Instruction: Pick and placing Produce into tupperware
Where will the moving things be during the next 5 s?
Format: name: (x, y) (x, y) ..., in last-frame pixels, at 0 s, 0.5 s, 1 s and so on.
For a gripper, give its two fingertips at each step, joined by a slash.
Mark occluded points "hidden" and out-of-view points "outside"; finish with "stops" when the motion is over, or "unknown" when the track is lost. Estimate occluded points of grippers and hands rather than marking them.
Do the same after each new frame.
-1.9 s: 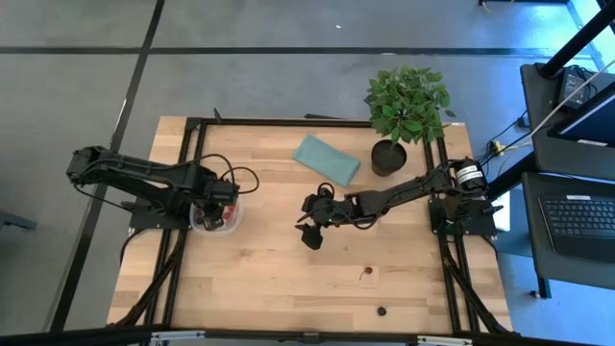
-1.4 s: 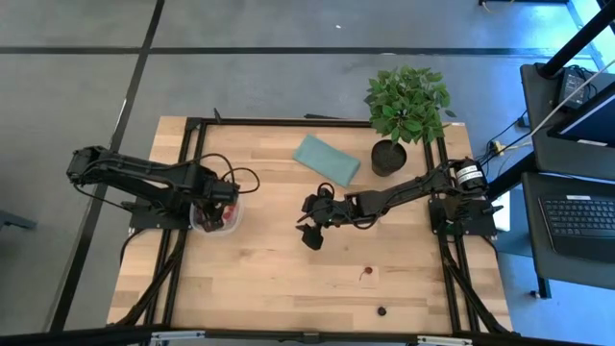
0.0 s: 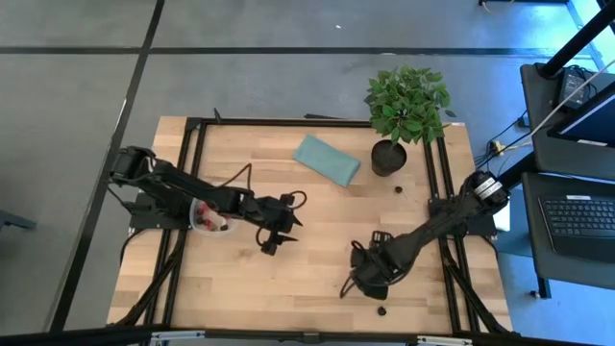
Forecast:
red cherry: hidden hidden hidden hidden hidden hidden hidden (309, 227) (306, 210) (302, 193) (301, 187)
robot's left gripper: (302, 227)/(297, 240) (301, 230)/(296, 243) (301, 230)/(296, 243) (301, 230)/(296, 243) (301, 230)/(296, 243) (302, 229)/(297, 241) (304, 222)/(298, 234) (306, 222)/(300, 234) (305, 198)/(302, 208) (290, 180)/(291, 194) (300, 184)/(300, 197)
robot's right gripper: (371, 276)/(374, 257) (369, 279)/(371, 261) (370, 273)/(371, 263) (367, 275)/(368, 267) (367, 273)/(367, 269) (329, 256)/(330, 253) (311, 235)/(312, 232) (308, 234)/(309, 230) (307, 214)/(308, 210) (302, 187)/(303, 184) (298, 188)/(299, 185)

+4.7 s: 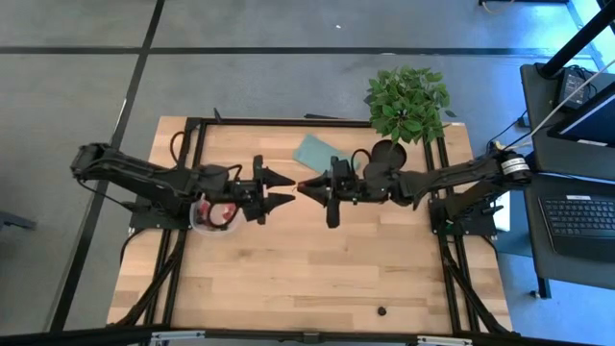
robot's right gripper: (299, 188)/(299, 184) (298, 188)/(298, 185) (296, 192)/(297, 188) (297, 192)/(297, 189) (297, 193)/(297, 189) (297, 192)/(297, 189) (297, 193)/(297, 189) (296, 197)/(298, 185) (296, 200)/(297, 186) stops

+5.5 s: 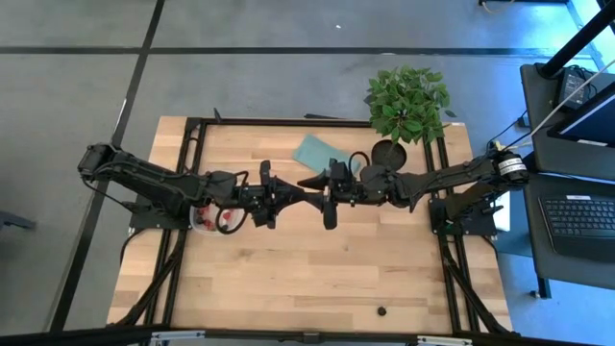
robot's left gripper: (304, 189)/(304, 194) (304, 183)/(305, 189) (304, 183)/(305, 190) (304, 182)/(305, 193) (304, 180)/(305, 192) (303, 194)/(303, 205) stops

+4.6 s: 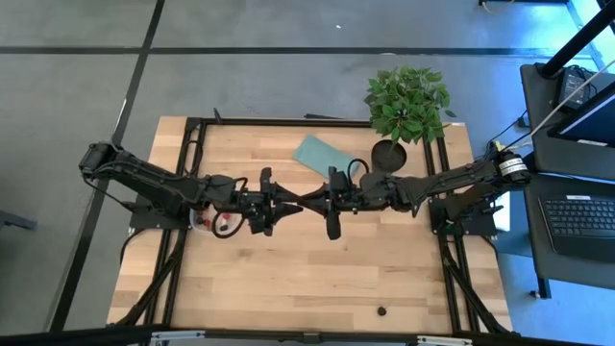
red cherry: (301, 200) (300, 198) (300, 198) (301, 198) (301, 199) (301, 200) (283, 201) (253, 203) (226, 208) (217, 218) hidden
robot's left gripper: (303, 200)/(303, 208) (304, 197)/(304, 204) (304, 195)/(304, 204) (304, 192)/(304, 202) (304, 197)/(304, 203) (304, 197)/(304, 202) (303, 191)/(303, 195) (283, 175)/(283, 179) (232, 189)/(233, 193) (219, 200)/(221, 203) (221, 207)/(222, 210)
robot's right gripper: (299, 202)/(299, 200) (298, 201)/(299, 199) (298, 200)/(298, 198) (298, 200)/(298, 198) (298, 200)/(298, 198) (298, 203)/(299, 196) (299, 206)/(300, 195) (306, 214)/(308, 204) (307, 215)/(309, 204) (308, 215)/(310, 204) (323, 226)/(326, 216)

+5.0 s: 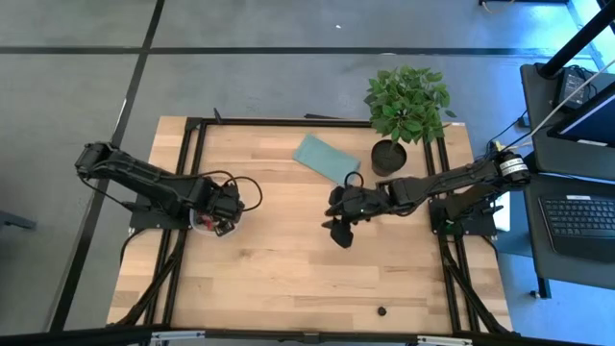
robot's left gripper: (221, 207)/(222, 210) (219, 204)/(224, 214) (251, 208)/(252, 220) (268, 207)/(269, 219) (268, 207)/(269, 219) (268, 207)/(269, 219) (268, 207)/(269, 219) (268, 207)/(269, 219) (268, 207)/(268, 220) (275, 208)/(271, 221) (275, 192)/(272, 204)
robot's right gripper: (323, 226)/(326, 216) (332, 242)/(334, 233) (355, 280)/(356, 270) (379, 308)/(380, 297) (379, 322)/(379, 311) (384, 317)/(383, 305) (384, 317)/(383, 306) (386, 313)/(386, 305) (374, 296)/(374, 288) (306, 247)/(307, 240) (281, 214)/(281, 207)

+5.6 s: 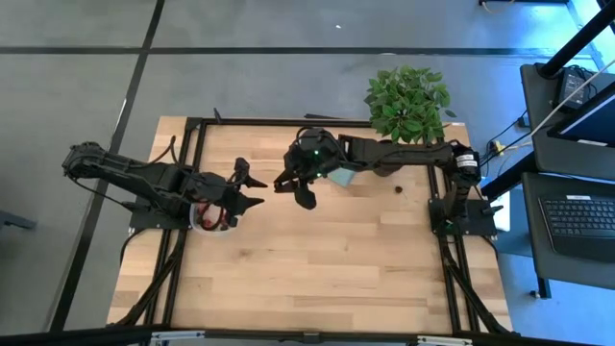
robot's left gripper: (267, 186)/(264, 199) (273, 182)/(270, 194) (280, 180)/(278, 191) (281, 181)/(279, 190) (282, 185)/(280, 192) (284, 188)/(283, 194) (284, 187)/(283, 193) (283, 185)/(282, 191) (267, 183)/(267, 190) (228, 196)/(230, 202) (220, 199)/(224, 207)
robot's right gripper: (277, 191)/(276, 184) (276, 191)/(275, 184) (276, 193)/(275, 187) (276, 196)/(275, 190) (276, 198)/(275, 191) (275, 197)/(274, 191) (276, 200)/(275, 188) (283, 206)/(281, 192) (302, 219)/(301, 205) stops

